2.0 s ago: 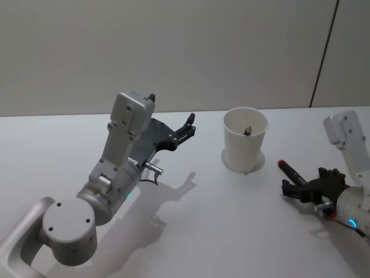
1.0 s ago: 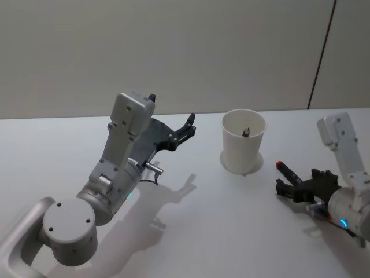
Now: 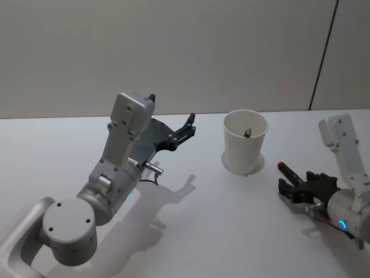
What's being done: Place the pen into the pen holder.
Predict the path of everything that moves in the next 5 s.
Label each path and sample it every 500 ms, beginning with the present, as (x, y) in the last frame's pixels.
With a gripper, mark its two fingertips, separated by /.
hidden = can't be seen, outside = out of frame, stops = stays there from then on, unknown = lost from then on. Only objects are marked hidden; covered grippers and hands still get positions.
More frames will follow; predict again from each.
black marker pen with red ends: (307, 191) (307, 191) (307, 191) (307, 191) (307, 191) (305, 189) (301, 183) (304, 168) (311, 139) (321, 107) (308, 94)
robot's right gripper: (282, 183)/(307, 176) (285, 181)/(307, 175) (288, 181)/(307, 176) (290, 180)/(305, 176) (291, 178)/(303, 176) (290, 176)/(299, 174) (288, 169)/(295, 167) (290, 153)/(297, 151) (300, 122)/(307, 121) (311, 85)/(319, 83) (308, 57)/(317, 54)

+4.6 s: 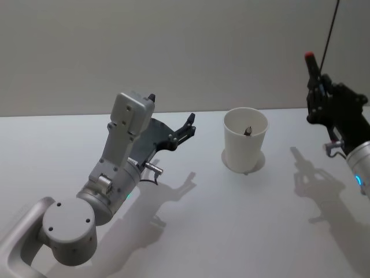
black marker pen with red ends: (323, 100) (305, 92) (286, 84) (265, 83) (256, 87) (248, 88) (238, 129) stops
robot's right gripper: (312, 78)/(321, 76) (304, 55)/(313, 53) (277, 59)/(285, 56) (255, 61)/(263, 58) (244, 65)/(251, 62) (236, 66)/(243, 63) (225, 68)/(247, 59) (221, 71)/(259, 55) (251, 66)/(290, 57) (265, 70)/(305, 61) (277, 93)/(318, 83)

